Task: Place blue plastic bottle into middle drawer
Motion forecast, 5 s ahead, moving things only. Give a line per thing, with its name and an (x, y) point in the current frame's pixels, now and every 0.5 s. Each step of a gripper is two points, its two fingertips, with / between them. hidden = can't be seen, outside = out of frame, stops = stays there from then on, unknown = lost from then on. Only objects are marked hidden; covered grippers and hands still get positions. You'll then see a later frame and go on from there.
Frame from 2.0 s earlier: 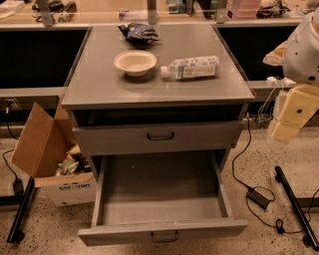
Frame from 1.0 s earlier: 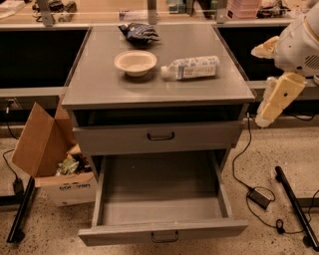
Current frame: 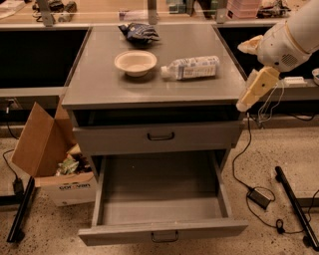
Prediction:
clear plastic bottle with blue label: (191, 68) (191, 68) (191, 68) (191, 68) (191, 68) (191, 68) (191, 68) (188, 70) (184, 73) (180, 78) (176, 83)
robot gripper: (240, 109)/(238, 47) (224, 93)/(227, 36) (208, 87)/(216, 35) (197, 84)/(207, 37) (191, 85)/(202, 42) (188, 84)/(200, 46) (184, 82)/(194, 50) (182, 80)/(189, 56) (180, 82)/(184, 61) (177, 87)/(181, 67) (174, 92)/(177, 73)

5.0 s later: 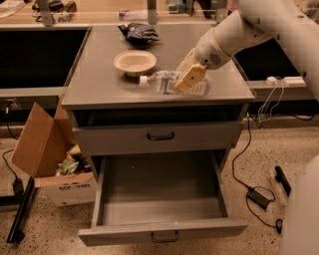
clear plastic bottle with blue label: (176, 83) (178, 97) (181, 121) (180, 143) (182, 162) (184, 181) (182, 187) (183, 187) (182, 190) (180, 192) (178, 194)
robot gripper: (174, 92)/(177, 73) (176, 106)/(177, 87) (179, 129)/(178, 109) (178, 152)/(177, 131) (178, 171)/(179, 151) (179, 189)/(183, 170) (177, 195)/(182, 176) (177, 195)/(183, 177) (176, 196)/(182, 179) (174, 198)/(181, 182) (173, 199)/(180, 184)

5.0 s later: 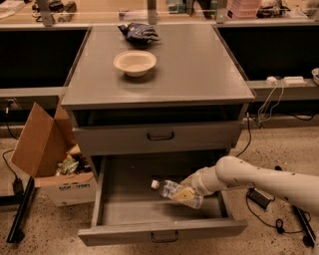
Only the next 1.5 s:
clear plastic bottle with blue label: (178, 194) (178, 193) (182, 193) (186, 193)
robot gripper: (173, 199)/(180, 184) (173, 198)/(180, 183) (172, 199)/(184, 178) (171, 200)/(188, 173)

